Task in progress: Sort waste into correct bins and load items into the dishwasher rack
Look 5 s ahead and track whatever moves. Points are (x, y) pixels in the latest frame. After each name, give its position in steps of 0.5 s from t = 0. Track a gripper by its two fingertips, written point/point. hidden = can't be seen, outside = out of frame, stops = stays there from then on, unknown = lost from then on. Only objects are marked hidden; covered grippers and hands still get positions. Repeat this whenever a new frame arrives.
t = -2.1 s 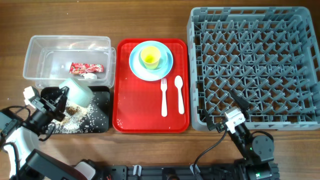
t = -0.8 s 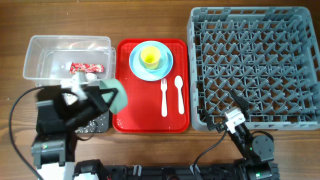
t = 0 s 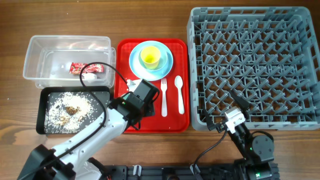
robot's left gripper: (144, 106)/(144, 106) (135, 103)/(148, 101) (113, 79)/(128, 74) (62, 84)/(82, 65) stops
robot's right gripper: (203, 105)/(227, 90) (203, 105)/(227, 90) (203, 105)/(227, 90) (203, 105)/(227, 90) (202, 106)/(227, 90) (192, 122)/(211, 98) (198, 115)/(219, 93) (207, 107)/(230, 90) (221, 73)/(248, 68) (184, 72)/(186, 72) (160, 100)/(166, 99)

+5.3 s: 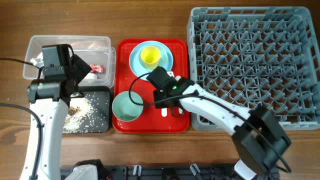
white plastic fork: (164, 97) (164, 97) (164, 97) (163, 97) (163, 98) (163, 100) (175, 96) (194, 89) (214, 82) (220, 82) (218, 84)
robot's right gripper: (161, 100)/(166, 99) (161, 94)/(167, 93) (160, 94)/(166, 93) (160, 93)/(165, 92) (161, 93)/(164, 93) (164, 94)/(164, 95) (163, 91)/(164, 91) (205, 73)/(206, 73) (220, 73)/(222, 73) (215, 74)/(223, 73) (192, 59)/(204, 58)

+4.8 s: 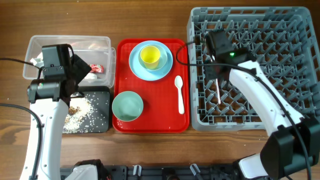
white plastic spoon: (179, 94) (179, 94) (179, 94) (179, 94) (179, 94) (179, 94) (179, 94) (179, 94) (179, 95) (176, 96) (171, 97)
robot's right gripper: (211, 69)/(221, 67) (166, 64)/(177, 64) (142, 83)/(154, 82) (140, 88)/(152, 85) (141, 90)/(152, 87) (144, 92)/(155, 89) (162, 90)/(173, 88) (169, 90)/(181, 89) (171, 91)/(182, 90) (169, 93)/(179, 93) (162, 94)/(172, 94)

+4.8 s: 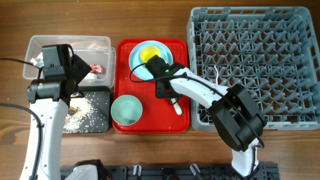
white plastic spoon: (171, 97) (171, 97) (172, 97) (171, 97) (171, 97) (171, 90) (208, 78) (222, 79) (220, 84) (215, 87) (212, 87)
robot's right gripper: (162, 94)/(172, 94) (162, 94)/(172, 93) (162, 94)/(172, 93) (167, 93)/(172, 93) (170, 94)/(172, 94) (170, 87)/(172, 87) (208, 69)/(210, 68) (222, 73)/(225, 73) (221, 75)/(223, 75) (218, 75)/(224, 74) (195, 73)/(201, 74)

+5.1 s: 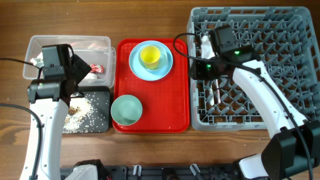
mint green bowl: (126, 110) (126, 110) (126, 110) (127, 109) (138, 101) (147, 95) (151, 91) hidden (151, 91) stops
robot's right gripper: (186, 73)/(191, 74) (138, 90)/(139, 90) (125, 101)/(126, 101) (136, 100)/(136, 99) (149, 95)/(149, 95) (161, 85)/(162, 84) (146, 87)/(150, 86) (129, 98)/(136, 94) (134, 102)/(142, 98) (137, 104)/(144, 101) (136, 106)/(144, 102)

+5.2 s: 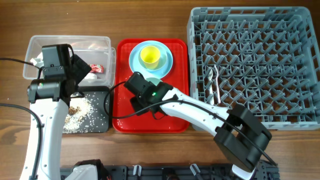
mint green bowl: (151, 91) (151, 93) (152, 89) (160, 77) (182, 76) (200, 81) (209, 85) (208, 88) (209, 90) stops
robot's right gripper: (137, 105)/(144, 101) (138, 106)/(145, 101) (143, 103)/(143, 103) (147, 81)/(148, 81) (188, 58)/(188, 59) (208, 76)/(208, 76) (209, 82)/(209, 82) (208, 84)/(208, 84) (208, 86)/(208, 86) (212, 84)/(215, 87) (236, 77)/(242, 82)

